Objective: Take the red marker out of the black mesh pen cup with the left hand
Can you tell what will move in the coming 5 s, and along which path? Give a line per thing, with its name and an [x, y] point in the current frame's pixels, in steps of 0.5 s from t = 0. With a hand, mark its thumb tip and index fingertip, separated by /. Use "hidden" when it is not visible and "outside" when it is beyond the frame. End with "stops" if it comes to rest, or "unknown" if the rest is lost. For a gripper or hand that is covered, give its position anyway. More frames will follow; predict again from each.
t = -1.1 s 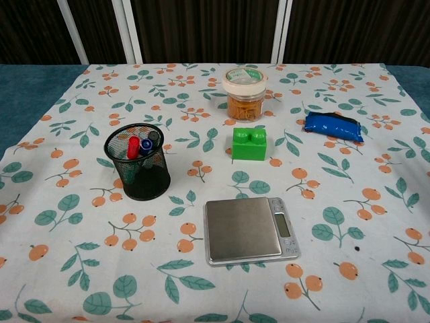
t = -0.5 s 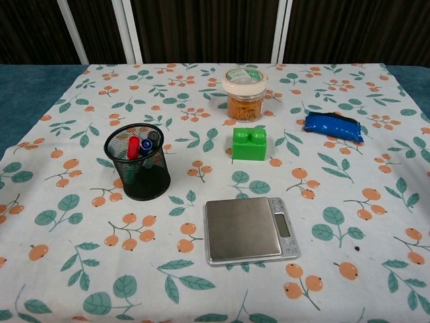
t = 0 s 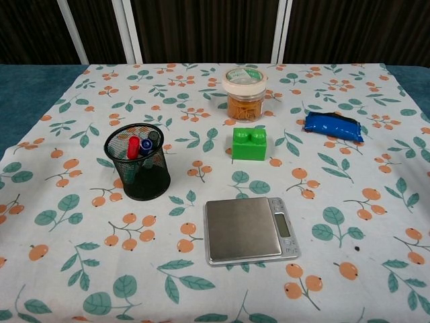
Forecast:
red marker: [132, 160] [132, 160] [132, 160] [132, 160] [132, 160] [132, 160] [130, 151] [89, 112] [25, 66] [52, 108] [81, 131]
left robot hand: outside outside [59, 140]/[76, 107] [102, 147]/[113, 123] [128, 155]/[134, 137] [131, 156]/[134, 139] [129, 150]/[130, 133] outside outside [41, 95]/[40, 82] [75, 124]/[76, 112]

